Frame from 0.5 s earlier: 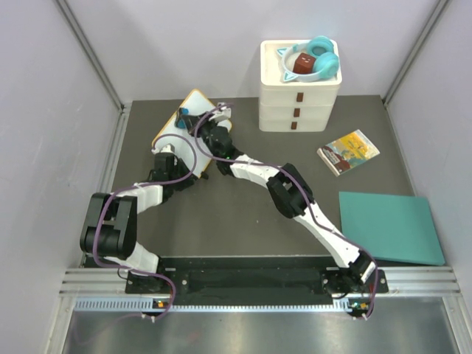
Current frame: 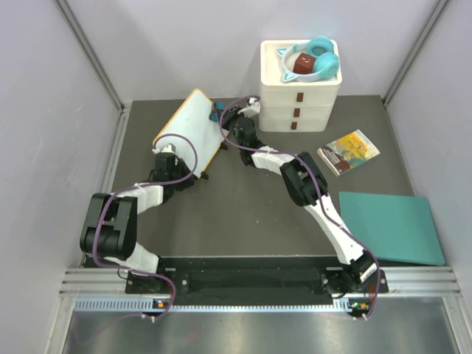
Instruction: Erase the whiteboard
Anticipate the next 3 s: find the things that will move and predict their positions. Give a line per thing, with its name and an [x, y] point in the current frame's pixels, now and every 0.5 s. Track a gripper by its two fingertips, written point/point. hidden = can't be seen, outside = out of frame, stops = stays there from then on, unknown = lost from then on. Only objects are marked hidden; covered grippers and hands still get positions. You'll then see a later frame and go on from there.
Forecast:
blue bone-shaped eraser: [216, 112] [227, 138] [239, 164] [244, 181] [243, 190] stops
robot's left gripper: [194, 181]/[196, 179] [193, 181]/[196, 180] [188, 192]/[191, 191] [190, 188]/[192, 187] [186, 193]/[200, 188] [177, 191]/[197, 184] [177, 193]/[198, 187]
robot's right gripper: [217, 110]/[218, 110] [223, 119]/[223, 119] [237, 151]/[238, 151] [245, 179]/[245, 180] [238, 184]/[249, 186] [248, 178]/[269, 180] [305, 166]/[331, 168]

